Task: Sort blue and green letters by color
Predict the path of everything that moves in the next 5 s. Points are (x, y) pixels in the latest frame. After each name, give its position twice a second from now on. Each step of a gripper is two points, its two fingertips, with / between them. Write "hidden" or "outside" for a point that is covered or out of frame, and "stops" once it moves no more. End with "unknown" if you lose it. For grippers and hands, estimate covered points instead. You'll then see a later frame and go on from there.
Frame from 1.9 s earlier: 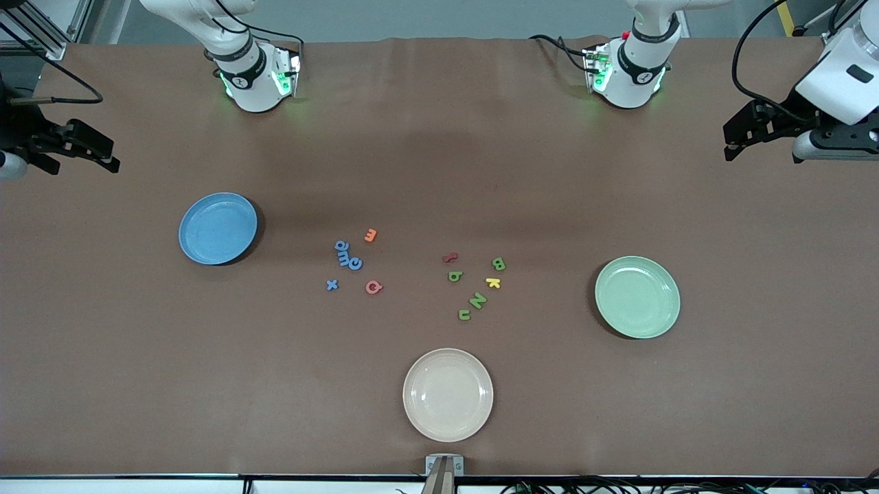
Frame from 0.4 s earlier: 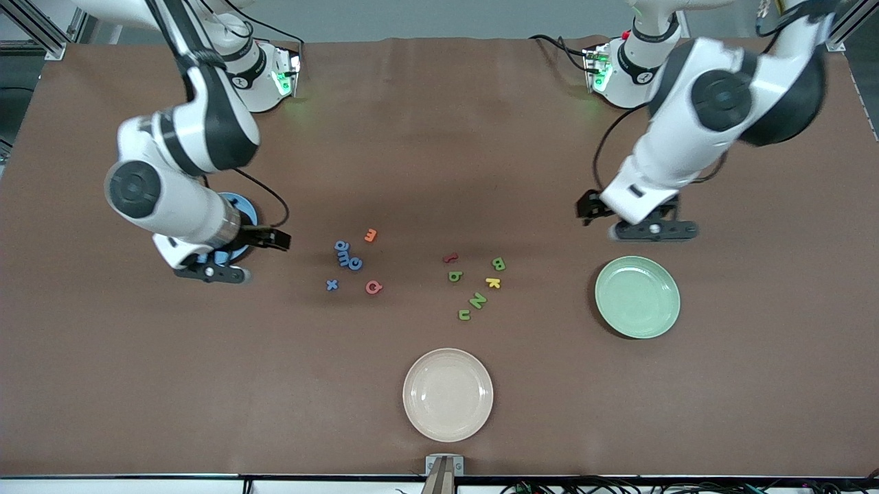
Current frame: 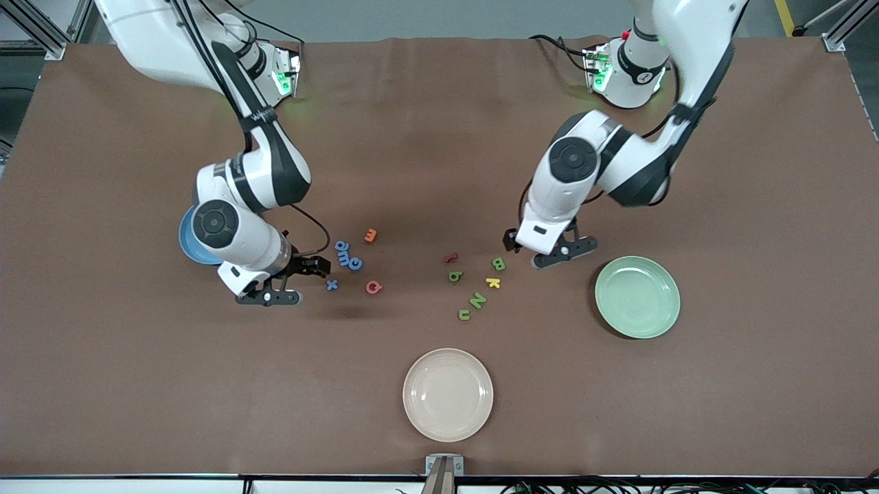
green letter B: (499, 263) hidden hidden hidden hidden hidden hidden (617, 301) stops
robot's left gripper: (516, 249)/(550, 238) (494, 260)/(518, 247) (488, 266)/(508, 254) (493, 265)/(503, 259) (526, 278)/(536, 272) (602, 296)/(611, 289) (617, 302)/(634, 291) (567, 307)/(594, 281) (505, 309)/(521, 283) (474, 314)/(485, 292) (471, 314)/(482, 293)
robot's right gripper: (285, 274)/(323, 274) (302, 281)/(337, 278) (315, 284)/(341, 281) (318, 289)/(342, 286) (321, 289)/(342, 287) (325, 289)/(335, 288) (316, 283)/(326, 282) (249, 268)/(260, 266) (198, 251)/(208, 248) (210, 231)/(219, 228) (211, 218)/(220, 216)

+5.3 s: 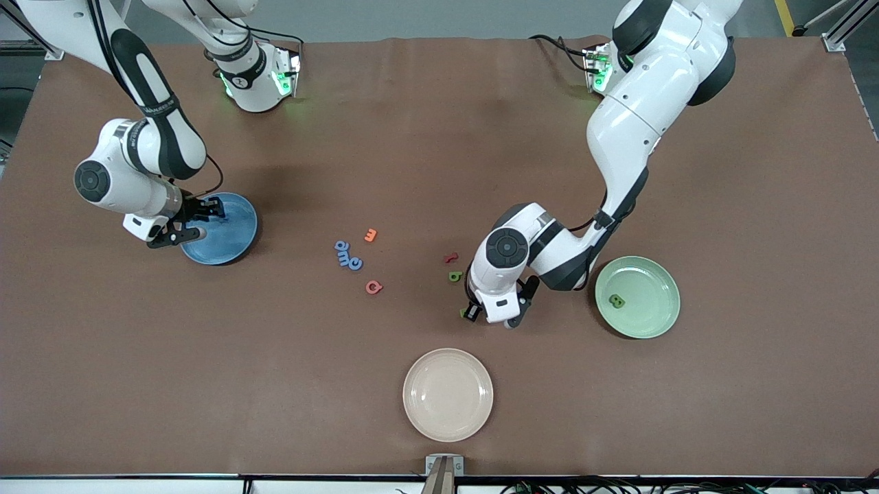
robot's left gripper: (472, 312)/(480, 296) (474, 309)/(479, 298) (489, 310)/(494, 299) (561, 316)/(568, 305) (620, 315)/(629, 306) (614, 315)/(636, 293) (529, 308)/(553, 282) (487, 325)/(502, 300) (471, 332)/(484, 308) (464, 329)/(475, 308) (465, 328)/(472, 315)
robot's right gripper: (207, 218)/(222, 214) (209, 225)/(240, 220) (264, 226)/(295, 235) (315, 229)/(335, 256) (350, 240)/(361, 273) (345, 247)/(357, 278) (352, 249)/(358, 279) (356, 256)/(360, 275) (357, 260)/(360, 273) (353, 259)/(356, 272) (314, 251)/(321, 263)

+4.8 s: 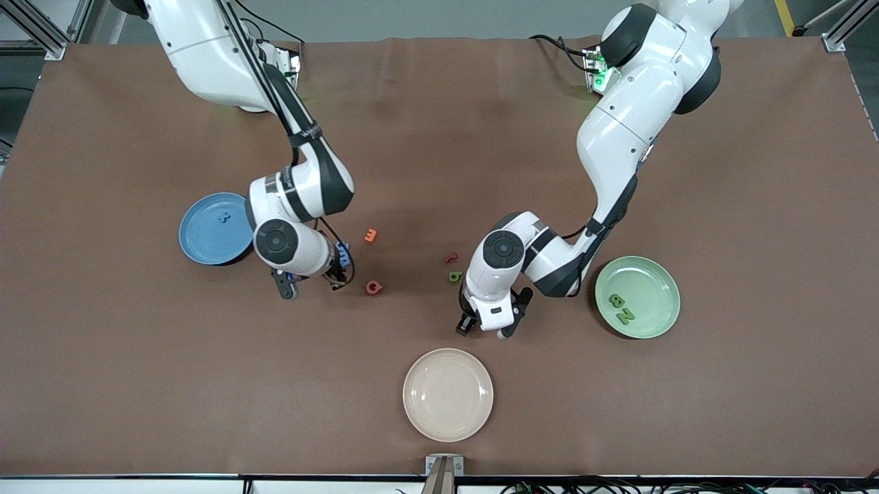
robot's left gripper: (464, 329)/(474, 311) (467, 327)/(472, 317) (489, 326)/(494, 316) (551, 323)/(557, 312) (617, 310)/(624, 300) (618, 312)/(637, 290) (520, 288)/(543, 264) (464, 274)/(485, 258) (448, 281)/(464, 266) (447, 281)/(460, 268) (456, 281)/(457, 280)
robot's right gripper: (338, 258)/(343, 270) (271, 240)/(281, 249) (224, 233)/(236, 236) (213, 231)/(226, 233) (218, 227)/(230, 229) (215, 225)/(236, 228) (218, 230)/(253, 232) (251, 245)/(288, 241) (286, 259)/(323, 252) (315, 264)/(349, 256) (327, 263)/(354, 256)

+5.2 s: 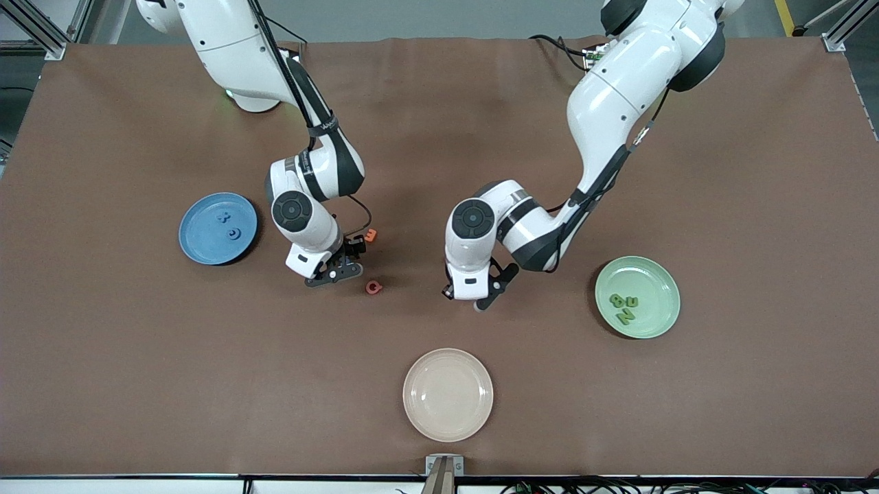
robot's left gripper: (462, 289)/(463, 288) (458, 294)/(467, 283) (461, 295)/(471, 283) (463, 294)/(472, 283) (464, 295)/(470, 287) (525, 306)/(532, 297) (615, 299)/(623, 292) (635, 300)/(650, 288) (657, 312)/(692, 292) (701, 273)/(752, 257) (714, 217)/(776, 207)
robot's right gripper: (335, 262)/(357, 255) (340, 262)/(351, 258) (336, 258)/(346, 255) (272, 248)/(282, 245) (223, 233)/(232, 229) (190, 241)/(200, 236) (189, 240)/(199, 235) (182, 243)/(208, 231) (219, 243)/(248, 238) (279, 239)/(308, 239) (314, 238)/(343, 239)

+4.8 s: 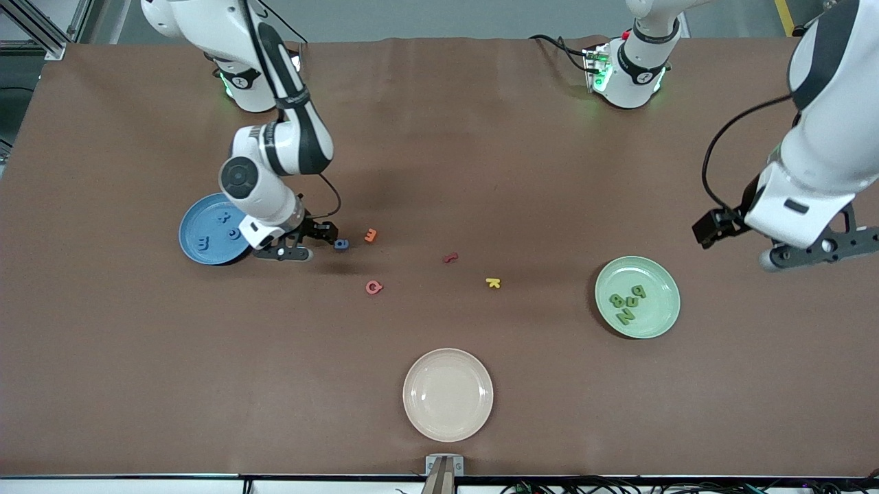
blue lowercase letter g: (342, 244) hidden hidden hidden hidden hidden hidden hidden hidden hidden (209, 250)
robot's left gripper: (705, 245)/(763, 232) (745, 189)/(808, 182) (743, 170)/(803, 164) (736, 173)/(796, 168) (730, 174)/(789, 168) (728, 175)/(787, 169) (728, 175)/(787, 169) (724, 173)/(784, 168) (726, 171)/(786, 166) (726, 172)/(786, 167) (733, 171)/(794, 165)
robot's right gripper: (302, 239)/(331, 240) (321, 240)/(349, 242) (323, 246)/(349, 248) (329, 245)/(353, 246) (337, 247)/(350, 247) (322, 249)/(336, 249) (267, 255)/(280, 252) (221, 246)/(234, 242) (197, 248)/(211, 243) (190, 250)/(214, 242) (180, 261)/(215, 249)

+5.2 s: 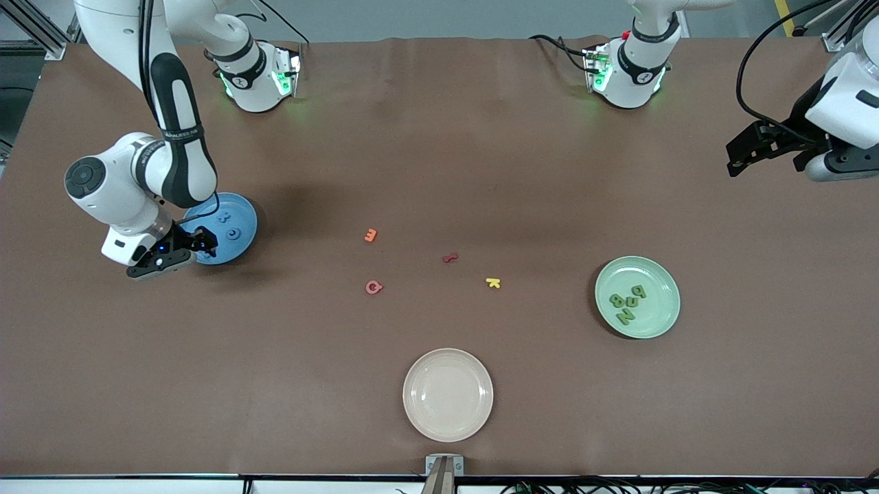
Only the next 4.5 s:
robot's right gripper: (177, 267)/(213, 254) (173, 280)/(210, 268) (174, 268)/(216, 265) (119, 248)/(170, 246) (98, 235)/(152, 232) (100, 238)/(153, 234) (91, 228)/(145, 224) (90, 218)/(145, 214) (85, 204)/(141, 201) (67, 196)/(123, 196)

